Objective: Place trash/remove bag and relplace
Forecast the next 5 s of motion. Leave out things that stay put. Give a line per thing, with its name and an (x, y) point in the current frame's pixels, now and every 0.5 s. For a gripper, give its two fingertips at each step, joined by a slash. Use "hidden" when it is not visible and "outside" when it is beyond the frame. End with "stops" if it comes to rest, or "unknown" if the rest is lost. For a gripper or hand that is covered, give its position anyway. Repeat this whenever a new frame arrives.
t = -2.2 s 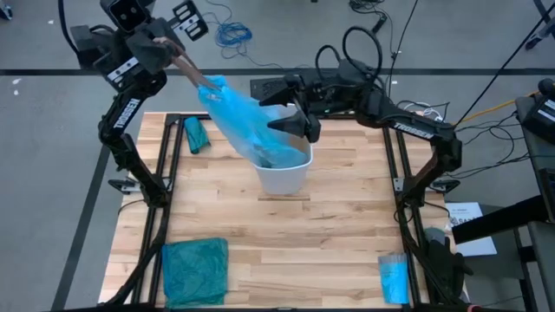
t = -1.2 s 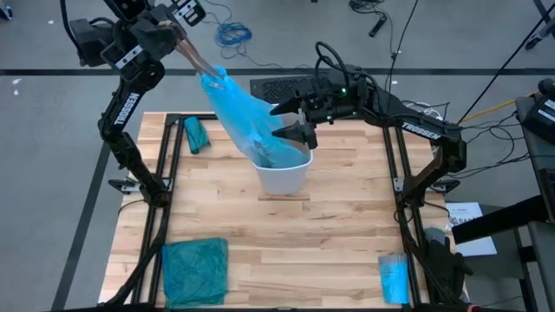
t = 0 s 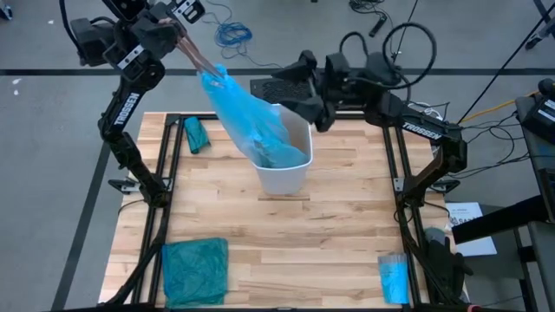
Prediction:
blue drawstring trash bag: (251, 121) (253, 121) (253, 121) (253, 121) (255, 123) (261, 126) (263, 127) (265, 129) stops
robot's left gripper: (176, 28)/(176, 28) (181, 28)/(181, 28) (181, 28)/(181, 28) (181, 28)/(181, 28) (183, 31)/(183, 31) (216, 42)/(216, 42) (221, 44)/(221, 44) (250, 56)/(250, 56) (252, 63)/(252, 63) stops
robot's right gripper: (280, 99)/(272, 74) (264, 142)/(260, 121) (264, 142)/(260, 121) (264, 142)/(260, 121) (260, 102)/(261, 81) (255, 104)/(254, 82) (255, 107)/(253, 83) (251, 114)/(248, 93) (247, 109)/(247, 88) stops

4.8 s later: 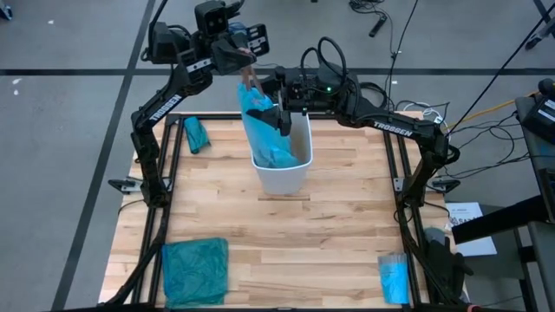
robot's left gripper: (252, 62)/(252, 62) (252, 62)/(252, 62) (252, 62)/(252, 62) (252, 62)/(252, 62) (249, 60)/(249, 60) (249, 55)/(249, 55) (253, 48)/(253, 48) (271, 34)/(271, 34) (270, 34)/(270, 34) (283, 54)/(283, 54) (256, 37)/(256, 37)
robot's right gripper: (247, 110)/(247, 88) (248, 110)/(247, 88) (248, 109)/(247, 88) (248, 110)/(247, 89) (263, 107)/(260, 84) (278, 91)/(275, 70) (276, 75)/(276, 75) (272, 70)/(272, 70) (291, 47)/(291, 47) (299, 45)/(299, 45) (286, 76)/(286, 76)

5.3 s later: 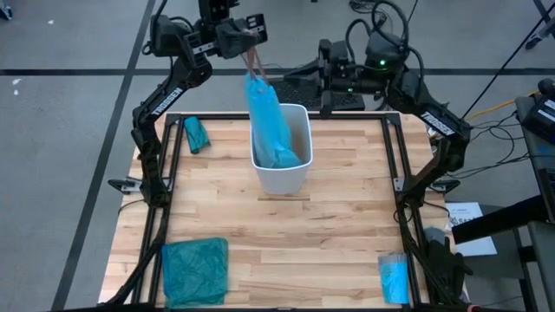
blue drawstring trash bag: (270, 125) (266, 127) (265, 127) (265, 127) (265, 126) (265, 126) (265, 128) (265, 128) (263, 125) (259, 121) (256, 118)
robot's left gripper: (256, 40)/(256, 40) (244, 50)/(244, 50) (243, 51)/(243, 51) (243, 49)/(243, 49) (242, 47)/(242, 47) (242, 44)/(242, 44) (243, 46)/(243, 46) (245, 52)/(245, 52) (205, 43)/(205, 43) (150, 47)/(150, 47) (123, 50)/(123, 50)
robot's right gripper: (284, 78)/(284, 77) (276, 92)/(275, 77) (260, 102)/(260, 78) (261, 118)/(257, 95) (267, 117)/(262, 93) (260, 105)/(262, 81) (239, 109)/(243, 86) (233, 114)/(237, 96) (236, 113)/(237, 105) (237, 114)/(238, 107) (238, 116)/(239, 109)

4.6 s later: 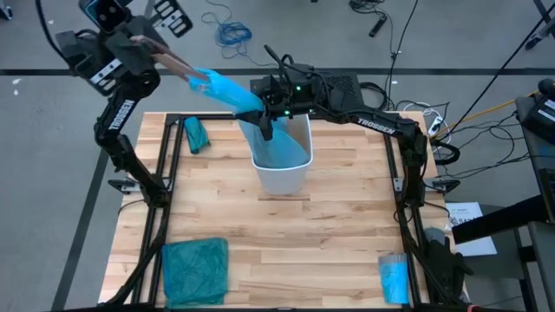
blue drawstring trash bag: (258, 120) (255, 117) (251, 116) (254, 116) (256, 115) (232, 131) (232, 129) (232, 126) (232, 125) (229, 124) (227, 124)
robot's left gripper: (142, 48)/(142, 48) (120, 51)/(120, 51) (114, 55)/(114, 55) (120, 59)/(120, 59) (112, 50)/(112, 50) (37, 69)/(37, 69) (64, 64)/(64, 64) (67, 64)/(67, 64) (71, 72)/(71, 72) (67, 69)/(67, 69) (17, 75)/(17, 75)
robot's right gripper: (237, 114)/(238, 107) (238, 116)/(239, 109) (237, 115)/(239, 108) (250, 114)/(247, 98) (279, 108)/(272, 84) (277, 111)/(273, 90) (277, 138)/(274, 117) (269, 120)/(269, 118) (272, 81)/(272, 81) (282, 58)/(282, 58) (284, 65)/(284, 65)

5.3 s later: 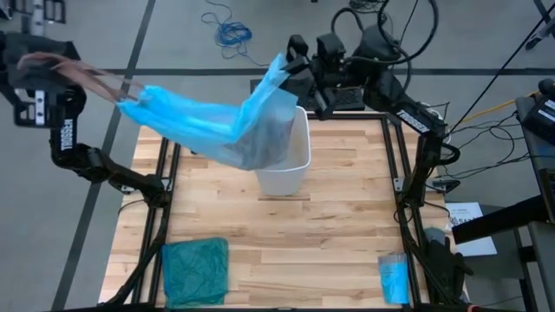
blue drawstring trash bag: (225, 124) (244, 130) (250, 139) (253, 149) (238, 164) (202, 179) (212, 185) (231, 180) (226, 171) (249, 163) (238, 146)
white plastic bin: (279, 149) (279, 149) (279, 149) (279, 149) (279, 149) (279, 149) (279, 149) (289, 151) (307, 154) (349, 145) (346, 144)
robot's left gripper: (46, 67)/(46, 67) (51, 68)/(51, 68) (124, 54)/(124, 54) (119, 53)/(119, 53) (101, 56)/(101, 56) (109, 68)/(109, 68) (190, 85)/(190, 85) (193, 89)/(193, 89) (193, 89)/(193, 89) (218, 56)/(218, 56) (209, 27)/(209, 27)
robot's right gripper: (270, 77)/(270, 77) (288, 77)/(288, 77) (287, 100)/(287, 100) (296, 147)/(296, 147) (330, 154)/(306, 140) (310, 136)/(303, 121) (309, 109)/(320, 97) (302, 129)/(314, 121) (316, 126)/(317, 125) (356, 116)/(356, 116) (354, 118)/(354, 118)

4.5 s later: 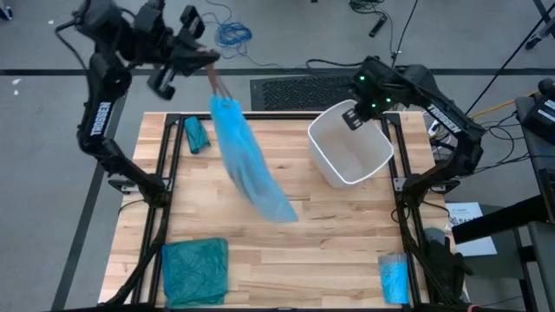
blue drawstring trash bag: (249, 163) (238, 146) (224, 131) (197, 130) (183, 138) (182, 144) stops
white plastic bin: (349, 145) (346, 144) (343, 144) (342, 144) (341, 143) (341, 143) (341, 143) (342, 143) (338, 146) (333, 149) (330, 151)
robot's left gripper: (218, 56)/(218, 56) (209, 27)/(209, 27) (178, 35)/(178, 35) (125, 26)/(125, 26) (150, 51)/(150, 51) (146, 62)/(151, 63) (151, 65)/(156, 66) (162, 71)/(167, 72) stops
robot's right gripper: (356, 116)/(356, 116) (354, 118)/(354, 118) (351, 115)/(351, 115) (349, 116)/(349, 116) (348, 115)/(348, 115) (348, 114)/(348, 114) (348, 114)/(348, 114) (348, 111)/(348, 110) (339, 118)/(344, 113) (323, 107)/(327, 102) (252, 102)/(253, 96)

